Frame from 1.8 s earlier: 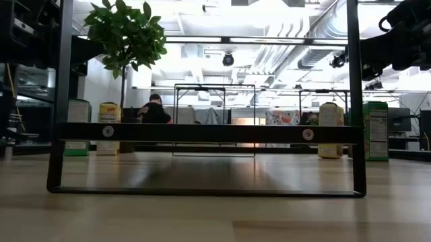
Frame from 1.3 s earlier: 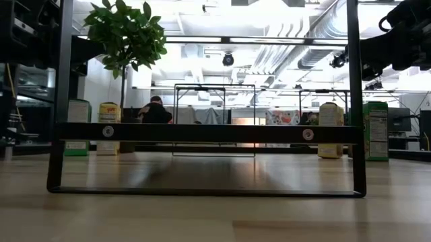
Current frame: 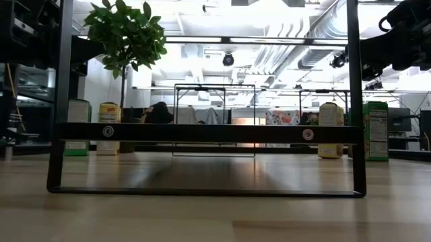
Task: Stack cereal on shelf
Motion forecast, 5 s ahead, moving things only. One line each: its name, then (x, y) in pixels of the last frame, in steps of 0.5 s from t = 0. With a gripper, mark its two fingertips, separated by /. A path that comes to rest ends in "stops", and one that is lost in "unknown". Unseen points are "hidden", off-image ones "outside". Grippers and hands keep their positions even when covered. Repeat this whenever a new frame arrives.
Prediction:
green Apple Jacks cereal box: (375, 131) (375, 131) (375, 131) (375, 131) (375, 131) (375, 131) (375, 131) (375, 131) (375, 131) (380, 121) (388, 105)
robot's right gripper: (345, 50)/(344, 50) (345, 50)/(344, 50) (345, 50)/(344, 50) (345, 50)/(344, 50) (345, 50)/(344, 51) outside (322, 34)/(331, 40) (344, 78)/(366, 79) (350, 106)/(375, 103) (353, 119)/(378, 115) (368, 116)/(379, 114)

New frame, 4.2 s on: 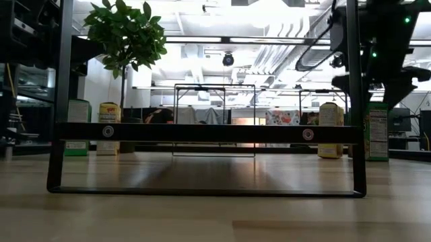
green Apple Jacks cereal box: (375, 131) (383, 115) (391, 99) (295, 56) (250, 83) (245, 101) (244, 104) stops
robot's right gripper: (355, 119)/(380, 115) (354, 118)/(375, 116) (375, 96)/(384, 96) (270, 16)/(276, 28) (247, 66)/(256, 66) (239, 88)/(250, 87) (239, 95)/(250, 94) (239, 93)/(250, 93) (237, 91)/(252, 91) (231, 88)/(251, 89) (240, 94)/(261, 93)

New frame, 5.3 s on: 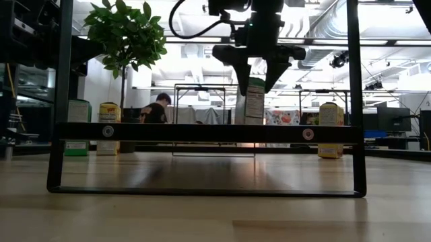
robot's left gripper: (105, 36)/(105, 35) (105, 36)/(105, 35) (105, 36)/(105, 35) (105, 36)/(105, 35) (105, 36)/(105, 35) (105, 36)/(105, 35) (107, 1)/outside (124, 27)/(125, 13) (109, 39)/(121, 30) (83, 74)/(102, 73) (71, 80)/(92, 81)
robot's right gripper: (244, 94)/(265, 93) (238, 94)/(260, 95) (251, 93)/(270, 92) (322, 65)/(326, 68) (335, 60)/(339, 71) outside outside stops

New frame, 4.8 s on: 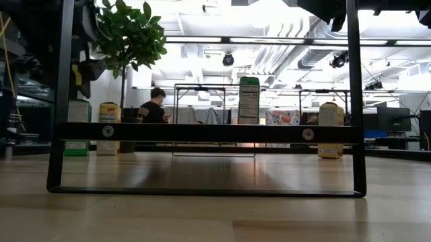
green Apple Jacks cereal box: (77, 128) (78, 128) (78, 128) (79, 128) (80, 128) (81, 128) (81, 128) (80, 127) (71, 117) (101, 77) (164, 68)
robot's left gripper: (67, 81)/(88, 84) (75, 80)/(97, 79) (71, 92)/(94, 92) (77, 91)/(99, 91) (75, 94)/(97, 95) (75, 97)/(97, 99) (73, 102)/(95, 105) (74, 104)/(91, 106) (69, 90)/(81, 94) (82, 64)/(89, 62) (173, 38)/(182, 33)

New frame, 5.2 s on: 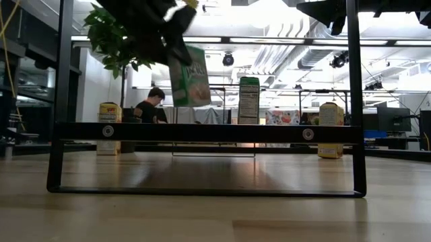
green Apple Jacks cereal box: (189, 76) (208, 94) (212, 101) (213, 101) (211, 102) stops
robot's left gripper: (180, 56)/(190, 53) (201, 75)/(211, 73) (201, 83)/(212, 81) (202, 84)/(213, 82) (203, 83)/(213, 81) (200, 84)/(215, 82) (202, 58)/(216, 53) (170, 64)/(180, 64) (187, 90)/(187, 90) (191, 95)/(191, 95) (200, 84)/(200, 84)

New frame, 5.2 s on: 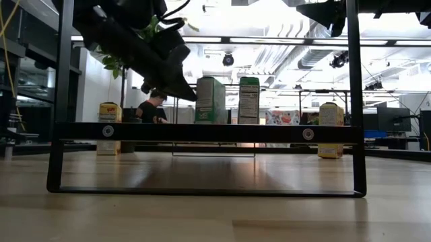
robot's left gripper: (194, 89)/(194, 89) (197, 90)/(197, 90) (188, 95)/(188, 95) (197, 101)/(197, 101) (200, 93)/(200, 93) (175, 26)/(175, 26) (162, 9)/(162, 9) stops
robot's right gripper: outside/(297, 8) outside/(297, 8) outside/(297, 8) outside/(297, 8) outside/(297, 8) outside/(296, 8) outside/(282, 14) (318, 71)/(336, 72) (328, 98)/(348, 103) (322, 101)/(341, 107) (323, 109)/(343, 114)

